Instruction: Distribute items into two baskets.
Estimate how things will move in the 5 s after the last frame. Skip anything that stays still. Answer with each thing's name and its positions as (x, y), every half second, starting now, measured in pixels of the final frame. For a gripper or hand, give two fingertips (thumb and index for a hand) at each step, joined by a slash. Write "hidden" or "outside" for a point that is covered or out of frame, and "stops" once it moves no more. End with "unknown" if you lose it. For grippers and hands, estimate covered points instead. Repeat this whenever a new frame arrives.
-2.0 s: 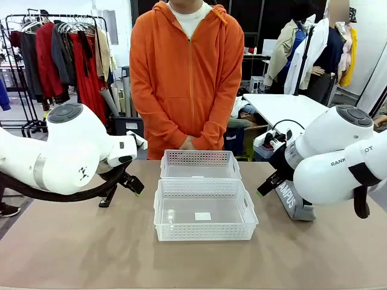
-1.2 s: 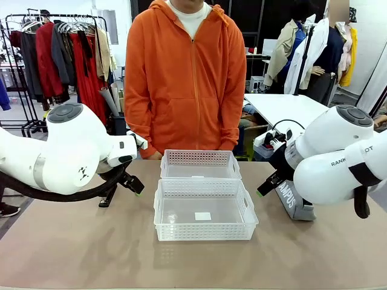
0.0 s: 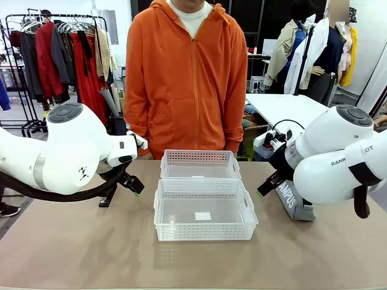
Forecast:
robot's left gripper: (139, 193)/(119, 181) (147, 195)/(126, 184) (147, 184)/(127, 174) (148, 185)/(127, 175) (151, 177)/(133, 170) (134, 167)/(122, 162) (138, 167)/(124, 162) (137, 172)/(123, 168) (137, 162)/(126, 168) (151, 120)/(146, 141) (156, 116)/(153, 139)
robot's right gripper: (277, 181)/(259, 194) (272, 179)/(254, 190) (269, 173)/(250, 180) (268, 173)/(250, 180) (265, 175)/(245, 178) (259, 167)/(240, 161) (259, 168)/(240, 163) (257, 169)/(238, 163) (244, 158)/(230, 145) (240, 149)/(229, 132) (235, 142)/(226, 122)

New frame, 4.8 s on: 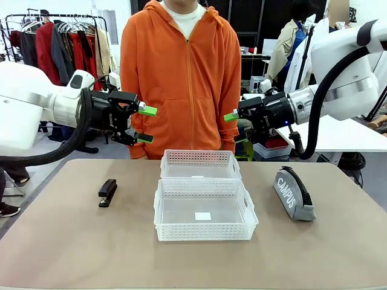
hand on the right: (221, 159)/(224, 169) (221, 159)/(224, 169) (221, 159)/(224, 169) (221, 159)/(224, 169) (221, 159)/(224, 169) (220, 158)/(223, 169) (236, 146)/(243, 155) (262, 125)/(277, 132) (262, 143)/(279, 156) (255, 147)/(274, 161) (254, 143)/(273, 156)
robot's left gripper: (156, 114)/(153, 138) (156, 115)/(152, 138) (153, 108)/(152, 135) (142, 96)/(143, 125) (137, 89)/(140, 119) stops
robot's right gripper: (234, 141)/(225, 120) (235, 143)/(226, 123) (234, 127)/(231, 100) (249, 108)/(253, 78) (259, 106)/(263, 75) (260, 110)/(262, 80) stops

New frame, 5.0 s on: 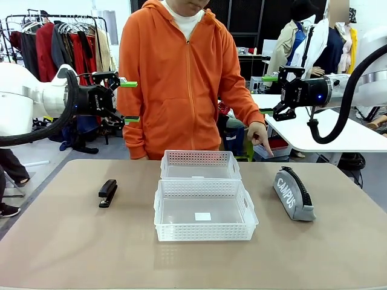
robot's right gripper: (260, 110)/(262, 80) (260, 110)/(262, 80) (265, 122)/(259, 96) (290, 139)/(273, 129) (298, 143)/(279, 139) (298, 143)/(279, 140) (302, 145)/(282, 150) (308, 149)/(287, 156) (306, 157)/(285, 164) (304, 165)/(282, 168) (309, 177)/(285, 179)

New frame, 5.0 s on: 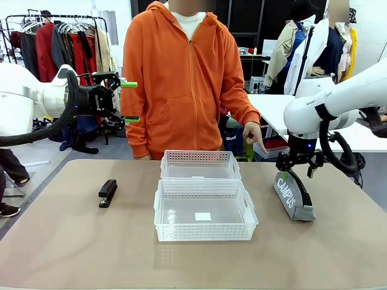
gray CAMPUS pencil case: (294, 193) (295, 194) (298, 189) (301, 170) (295, 134) (288, 107) (289, 97) stops
hand on the right: (249, 143)/(267, 154) (249, 143)/(267, 154) (249, 143)/(267, 153) (249, 142)/(267, 153) (249, 141)/(267, 152) (243, 144)/(257, 153) (228, 158)/(232, 165) (224, 158)/(228, 168) (227, 144)/(231, 155) (225, 125)/(229, 139) (218, 127)/(222, 143)
robot's right gripper: (309, 177)/(285, 179) (307, 184)/(290, 186) (301, 182)/(295, 182) (304, 163)/(301, 163) (299, 124)/(296, 124) (292, 93)/(290, 93) (294, 86)/(291, 86) stops

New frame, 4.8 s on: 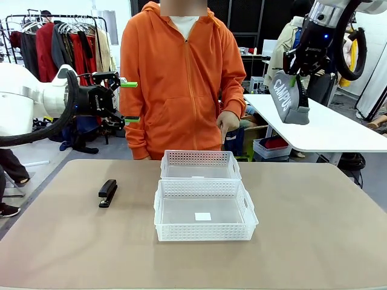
gray CAMPUS pencil case: (289, 98) (288, 99) (283, 101) (271, 105) (250, 115) (236, 122) (232, 123) stops
hand on the left: (151, 161)/(148, 172) (151, 161)/(148, 172) (153, 161)/(150, 171) (160, 152)/(156, 159) (178, 113)/(172, 102) (190, 97)/(183, 71) (190, 107)/(184, 80) (189, 105)/(182, 78) (187, 106)/(180, 78) (184, 110)/(180, 95) (175, 122)/(179, 133)
hand on the right: (218, 127)/(223, 144) (216, 126)/(220, 143) (216, 125)/(220, 142) (219, 127)/(222, 143) (222, 131)/(225, 143) (226, 139)/(229, 149) (222, 147)/(225, 157) (220, 149)/(223, 160) (224, 151)/(227, 162) (228, 153)/(230, 164) (226, 153)/(230, 164)
robot's right gripper: (294, 86)/(291, 86) (294, 86)/(291, 86) (288, 90)/(285, 90) (268, 94)/(266, 95) (244, 108)/(244, 109) (234, 113)/(234, 115) (230, 114)/(230, 115) stops

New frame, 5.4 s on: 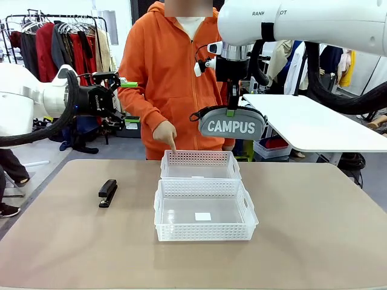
gray CAMPUS pencil case: (232, 123) (232, 123) (226, 130) (214, 146) (208, 160) (207, 167) (207, 172) stops
hand on the right: (223, 152)/(226, 164) (224, 155)/(227, 166) (226, 154)/(229, 165) (232, 152)/(234, 164) (233, 156)/(235, 167) (232, 158)/(235, 168) (231, 158)/(234, 169) (230, 158)/(233, 169) (228, 158)/(231, 169) (226, 158)/(229, 169) (224, 158)/(227, 169)
robot's right gripper: (230, 115)/(230, 116) (230, 115)/(230, 116) (226, 119)/(226, 121) (212, 138)/(212, 139) (207, 152)/(207, 153) (205, 159)/(205, 160) (206, 165)/(206, 167) (206, 163)/(206, 169) (207, 156)/(207, 168) (206, 152)/(206, 164) (207, 151)/(206, 162)

